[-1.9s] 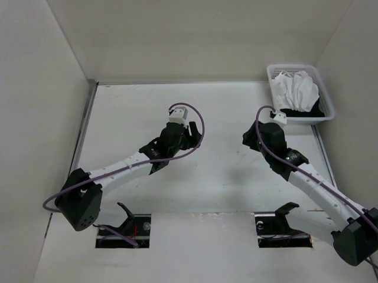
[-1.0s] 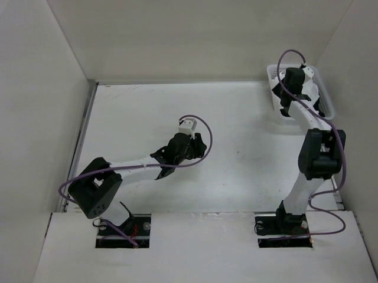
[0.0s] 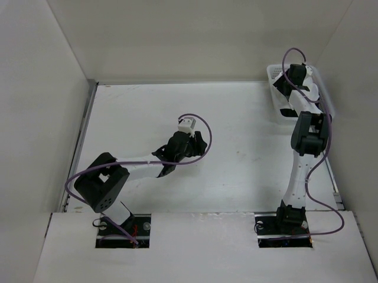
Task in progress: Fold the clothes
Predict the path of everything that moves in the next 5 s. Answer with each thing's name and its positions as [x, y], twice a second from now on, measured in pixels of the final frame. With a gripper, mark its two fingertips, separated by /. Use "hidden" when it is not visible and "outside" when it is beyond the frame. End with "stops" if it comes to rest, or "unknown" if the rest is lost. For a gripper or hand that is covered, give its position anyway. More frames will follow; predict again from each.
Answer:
white tank top: [296, 91] [296, 91] [247, 117] [209, 145] [206, 147] [203, 149] [203, 150] [202, 149] [197, 155] [208, 158] [204, 147]
robot's left gripper: [198, 143]/[206, 144] [197, 143]/[205, 144] [175, 125]/[184, 124] [139, 137]/[148, 132] [169, 153]/[181, 153] [191, 137]/[200, 138] [200, 141]/[202, 142] [189, 122]/[190, 122] [170, 130]/[171, 131] [174, 133]/[176, 133] [156, 128]/[160, 126]
robot's right gripper: [277, 84]/[283, 89] [282, 85]/[282, 85] [272, 10]/[272, 10] [188, 186]/[195, 182] [227, 150]/[233, 152] [227, 146]/[234, 149] [229, 136]/[229, 136] [230, 128]/[230, 128] [221, 137]/[221, 137] [229, 110]/[229, 110] [200, 105]/[206, 106]

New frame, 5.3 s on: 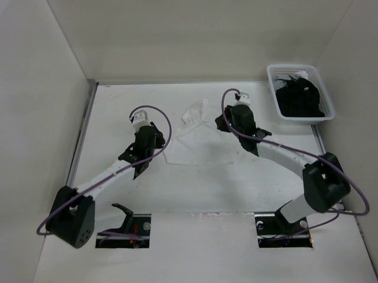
white tank top: [200, 139] [200, 139] [200, 139] [200, 139] [201, 141] [201, 141] [201, 141] [201, 142] [199, 127] [196, 105] [193, 84]
robot's left gripper: [157, 135]/[161, 133] [160, 160]/[167, 157] [165, 158]/[170, 156] [167, 157]/[169, 157] [152, 156]/[160, 153] [158, 167]/[165, 165] [161, 165]/[168, 163] [163, 166]/[164, 165] [142, 114]/[143, 113] [148, 95]/[150, 95] [146, 73]/[147, 72]
robot's right gripper: [216, 119]/[216, 119] [230, 150]/[236, 152] [231, 159]/[236, 161] [233, 157]/[233, 157] [235, 155]/[235, 155] [235, 159]/[235, 159] [235, 159]/[235, 159] [235, 158]/[235, 158] [250, 122]/[250, 122] [245, 97]/[245, 97] [236, 70]/[236, 70]

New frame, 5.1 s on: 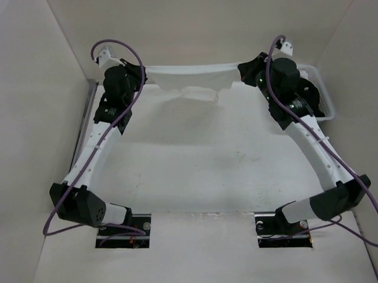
white tank top: [192, 79] [190, 112] [187, 141] [186, 139] [186, 128] [186, 125] [186, 125] [186, 125] [186, 125] [185, 138] [187, 163]
robot's left gripper: [142, 68]/[144, 67] [149, 131]/[150, 130] [147, 163]/[148, 163] [145, 141]/[146, 140] [144, 113]/[147, 109] [147, 136]/[152, 131] [150, 146]/[155, 140] [151, 143]/[153, 139] [152, 141]/[154, 140] [152, 140]/[153, 139] [142, 150]/[143, 149]
robot's right gripper: [241, 64]/[241, 64] [236, 128]/[236, 128] [229, 177]/[229, 177] [227, 138]/[227, 138] [218, 103]/[220, 104] [228, 122]/[228, 122] [225, 135]/[229, 137] [223, 136]/[226, 138] [221, 136]/[222, 137] [222, 136]/[222, 136] [234, 159]/[234, 159]

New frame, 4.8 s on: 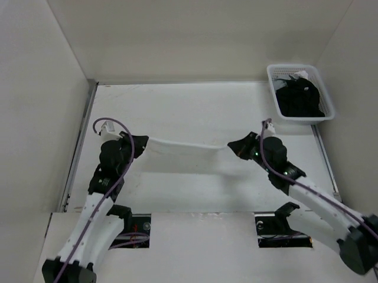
white tank top: [185, 150] [188, 174] [189, 159] [189, 147] [189, 150] [189, 156] [190, 159] [190, 159] [194, 160] [200, 160] [196, 158]
robot's left gripper: [146, 137]/[147, 136] [144, 154]/[145, 153] [157, 133]/[158, 132] [154, 124]/[155, 123] [151, 131]/[152, 130] [149, 154]/[150, 153] [145, 167]/[147, 164] [165, 156]/[168, 154] [153, 157]/[156, 154] [160, 155]/[163, 153] [162, 154]/[165, 152]
robot's right gripper: [229, 143]/[229, 143] [229, 165]/[229, 165] [223, 130]/[223, 130] [225, 123]/[225, 123] [229, 138]/[229, 138] [227, 162]/[227, 162] [227, 164]/[231, 166] [220, 158]/[226, 160] [225, 161]/[225, 161] [232, 151]/[232, 151] [196, 147]/[196, 147]

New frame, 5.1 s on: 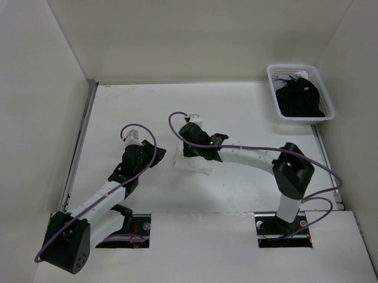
robot's left gripper: [161, 152]/[164, 150] [172, 149]/[175, 147] [186, 156]/[190, 155] [178, 161]/[182, 159] [195, 149]/[196, 149] [187, 146]/[188, 145] [193, 146]/[194, 145] [188, 141]/[189, 140] [183, 133]/[186, 130] [153, 147]/[162, 142] [140, 159]/[150, 152]
robot's right gripper: [184, 150]/[186, 150] [191, 147]/[191, 147] [199, 155]/[199, 155] [204, 151]/[204, 151] [203, 155]/[203, 155] [206, 167]/[206, 167] [204, 165]/[204, 165] [200, 165]/[200, 165] [200, 160]/[204, 161] [230, 131]/[230, 131] [249, 135]/[257, 140]

